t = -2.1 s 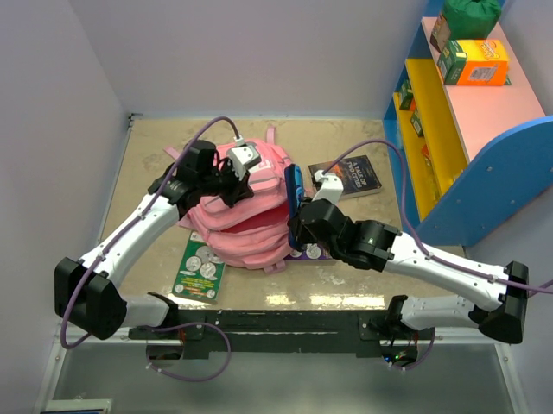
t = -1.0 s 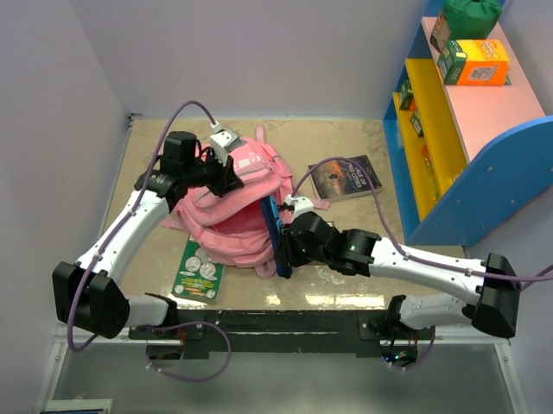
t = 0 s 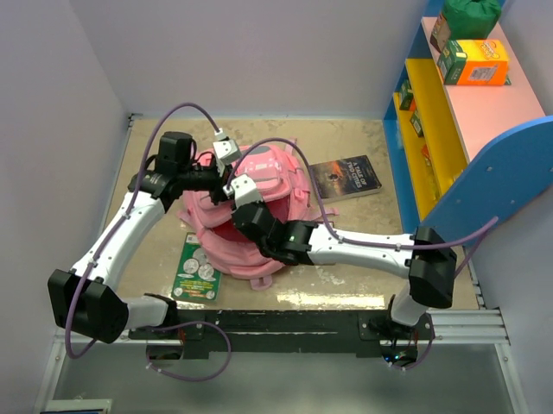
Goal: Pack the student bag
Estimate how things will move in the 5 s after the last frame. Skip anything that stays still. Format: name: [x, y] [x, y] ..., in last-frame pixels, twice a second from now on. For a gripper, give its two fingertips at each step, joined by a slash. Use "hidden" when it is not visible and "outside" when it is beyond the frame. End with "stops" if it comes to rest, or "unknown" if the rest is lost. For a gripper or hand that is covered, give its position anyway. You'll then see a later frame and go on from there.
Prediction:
pink backpack: [245, 210] [247, 216] [247, 216] [247, 216] [247, 216] [248, 215] [249, 215] [250, 214] [254, 212] [259, 210] [260, 210]
blue pencil case: hidden [249, 231] [249, 232] [251, 211] hidden hidden hidden hidden hidden hidden hidden
robot's left gripper: [249, 193]/[249, 193] [250, 196]/[250, 196] [250, 196]/[250, 196] [251, 195]/[251, 195] [247, 183]/[253, 197] [201, 189]/[202, 207] [205, 226]/[200, 244] [215, 238]/[214, 239] [219, 223]/[219, 223] [224, 221]/[224, 221] [224, 220]/[224, 220]
robot's right gripper: [247, 212]/[254, 207] [264, 231]/[273, 226] [265, 258]/[265, 258] [263, 217]/[263, 217] [263, 234]/[272, 232] [261, 259]/[270, 257] [265, 261]/[274, 260] [282, 248]/[289, 248] [268, 245]/[277, 242] [232, 254]/[247, 245] [226, 252]/[239, 243]

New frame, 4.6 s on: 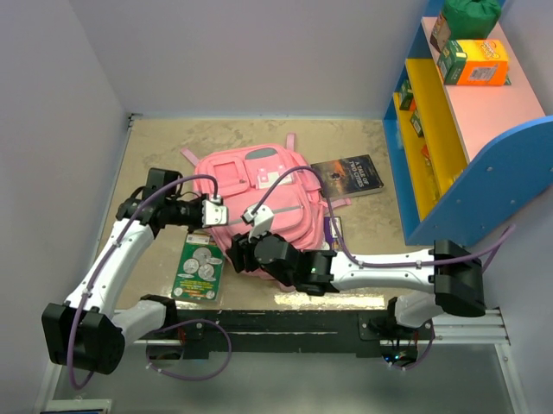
robot's left gripper: [225, 219]/[225, 219] [224, 223]/[224, 223] [219, 216]/[219, 222] [234, 214]/[229, 235] [238, 222]/[237, 223] [240, 213]/[240, 214] stops
robot's right gripper: [227, 250]/[241, 242] [225, 255]/[240, 247] [229, 249]/[246, 241] [248, 240]/[263, 234] [251, 242]/[262, 237] [237, 248]/[251, 241] [229, 240]/[243, 235] [233, 239]/[246, 236] [237, 235]/[249, 234] [240, 233]/[247, 233] [244, 237]/[244, 237]

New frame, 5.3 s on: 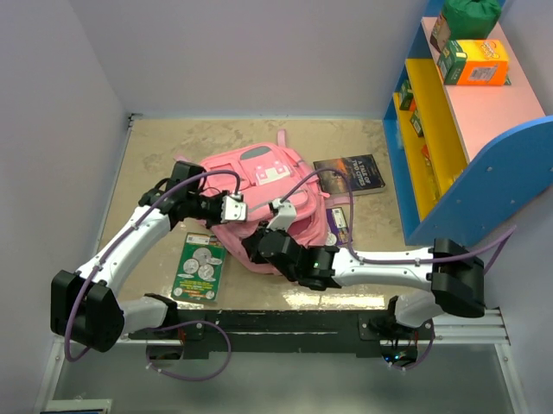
pink backpack: [264, 206] [264, 209] [263, 211] [259, 212] [255, 214] [252, 214] [251, 215] [251, 222] [250, 233] [245, 233] [239, 226]
robot's left gripper: [242, 217]/[242, 218] [245, 223]/[245, 225] [241, 228]/[241, 230] [229, 224]/[226, 232] [253, 219]/[249, 239] [275, 214]/[276, 231] [280, 223]/[280, 227] [268, 232]/[268, 233] [258, 247]/[257, 248] [253, 242]/[253, 243] [240, 225]/[240, 226]
robot's right gripper: [244, 242]/[245, 242] [266, 254]/[266, 254] [290, 246]/[290, 246] [309, 232]/[310, 232] [306, 230]/[307, 230] [305, 231]/[306, 231] [305, 232]/[305, 232] [308, 225]/[309, 225] [299, 211]/[300, 211] [304, 202]/[322, 203] [308, 227]/[319, 225]

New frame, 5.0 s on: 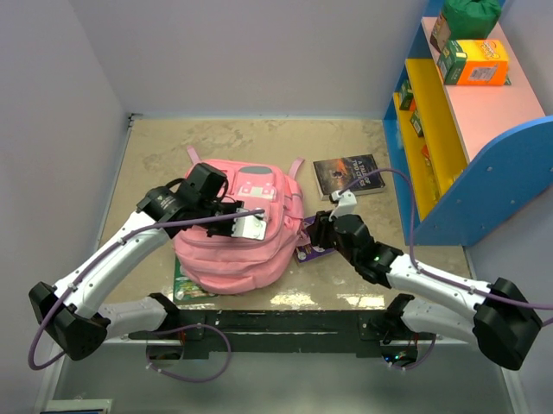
pink backpack: [239, 226] [233, 225] [225, 227] [223, 229] [225, 229] [227, 227] [223, 229] stops
robot's left gripper: [240, 225]/[240, 226] [234, 222]/[234, 223] [229, 225]/[229, 226] [227, 228]/[226, 229] [230, 224]/[230, 225] [235, 220]/[235, 221] [226, 220]/[225, 221] stops
robot's right gripper: [308, 227]/[319, 225] [290, 243]/[302, 237] [284, 241]/[297, 232] [286, 233]/[287, 232] [283, 239]/[283, 239] [278, 254]/[280, 253] [289, 246]/[305, 240] [283, 242]/[297, 235] [286, 232]/[287, 232] [284, 238]/[284, 238] [280, 240]/[290, 234]

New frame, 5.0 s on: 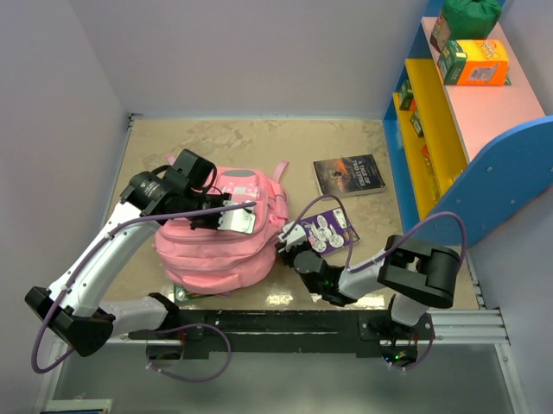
pink backpack: [221, 229] [221, 229] [225, 231] [236, 224] [243, 218] [252, 214] [261, 210] [256, 212] [253, 214] stops
robot's left gripper: [225, 219]/[224, 221] [225, 221]/[224, 222] [230, 224]/[230, 225] [240, 221]/[240, 222] [249, 214]/[249, 215] [258, 214]/[259, 215] [275, 202]/[275, 203] [264, 205]/[264, 206] [258, 208]/[259, 209] stops
robot's right gripper: [280, 240]/[290, 234] [285, 233]/[285, 233] [282, 251]/[282, 251] [269, 271]/[269, 271] [256, 274]/[256, 274] [247, 271]/[247, 271] [225, 249]/[225, 249] [275, 250]/[288, 245] [277, 256]/[289, 248] [272, 256]/[283, 248] [270, 262]/[274, 258]

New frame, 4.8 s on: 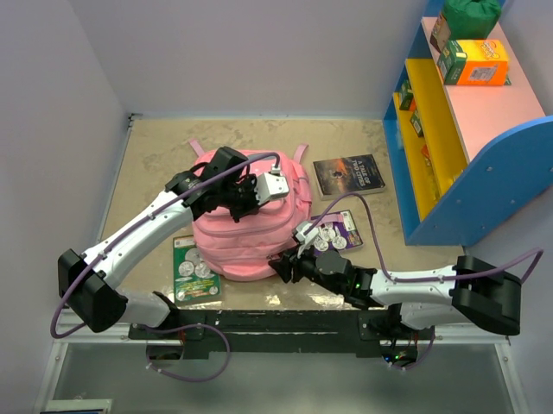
pink backpack: [251, 215] [251, 215] [251, 213] [254, 210] [256, 208] [258, 205] [261, 202] [238, 194] [224, 193] [224, 196] [225, 198]
robot's left gripper: [257, 209]/[258, 210] [257, 209]/[258, 210] [258, 209]/[258, 210] [263, 206]/[263, 207] [271, 208]/[271, 209] [271, 198]/[272, 199] [277, 185]/[277, 186] [255, 164]/[255, 164] [232, 165]/[233, 165] [236, 168]/[236, 169] [237, 173]/[237, 174]
robot's right gripper: [268, 262]/[276, 255] [272, 261]/[272, 260] [266, 259]/[267, 258] [251, 264]/[252, 264] [225, 265]/[226, 264] [200, 248]/[201, 247] [194, 250]/[205, 240] [238, 228]/[255, 221] [300, 251]/[319, 256] [313, 245]/[332, 255] [314, 232]/[332, 244]

